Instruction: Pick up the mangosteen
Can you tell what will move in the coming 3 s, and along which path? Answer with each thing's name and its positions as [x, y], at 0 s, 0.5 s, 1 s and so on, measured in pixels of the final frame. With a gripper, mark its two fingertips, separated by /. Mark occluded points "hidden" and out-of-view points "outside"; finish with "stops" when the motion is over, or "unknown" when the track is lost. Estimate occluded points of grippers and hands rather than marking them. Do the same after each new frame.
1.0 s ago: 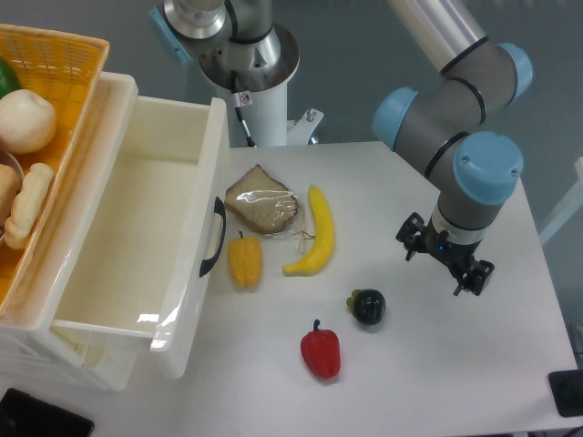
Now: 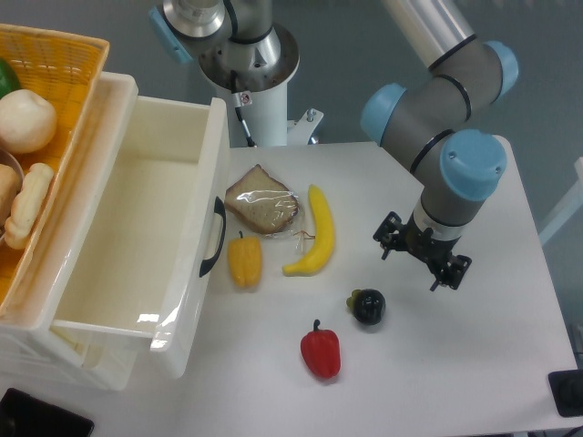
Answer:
dark mangosteen: [367, 307] [367, 307] [367, 307] [367, 307] [367, 307] [371, 309] [383, 314]
gripper: [433, 285]/[388, 256] [418, 295]/[371, 272] [403, 307]/[358, 284] [397, 314]/[353, 292] [388, 317]/[350, 297] [378, 314]/[363, 306] [403, 320]/[388, 312]

